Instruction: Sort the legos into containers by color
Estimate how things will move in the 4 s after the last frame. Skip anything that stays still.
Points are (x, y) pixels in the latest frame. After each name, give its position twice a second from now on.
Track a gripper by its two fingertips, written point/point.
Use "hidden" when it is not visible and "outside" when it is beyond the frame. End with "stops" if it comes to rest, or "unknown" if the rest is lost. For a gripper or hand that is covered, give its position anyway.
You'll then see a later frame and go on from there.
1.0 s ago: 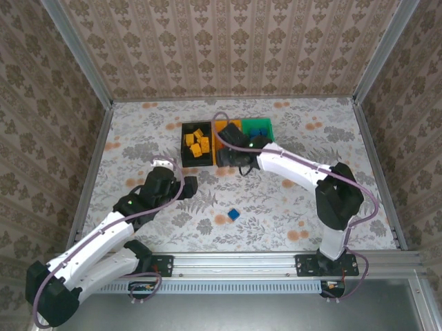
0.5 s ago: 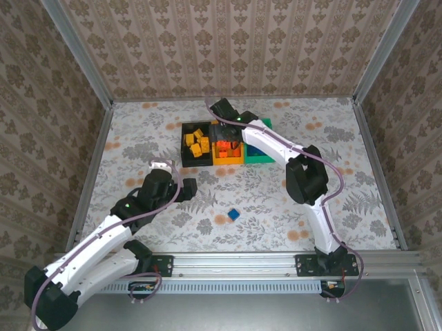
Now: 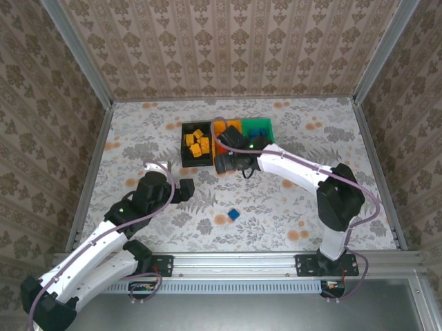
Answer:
blue lego brick: (233, 214) (233, 214) hidden hidden (253, 143) stops
robot's left gripper: (164, 182)/(189, 181) (162, 184)/(187, 182) (161, 186)/(185, 184) (161, 186)/(185, 183) (161, 186)/(185, 183) (157, 180)/(182, 176) (125, 159)/(150, 154) (129, 159)/(153, 158) (130, 160)/(154, 159)
robot's right gripper: (221, 165)/(242, 160) (225, 213)/(242, 204) (232, 213)/(239, 209) (248, 148)/(256, 147) (248, 130)/(260, 130) (255, 130)/(278, 132) (266, 148)/(292, 151) (289, 140)/(317, 144) (306, 151)/(331, 154)

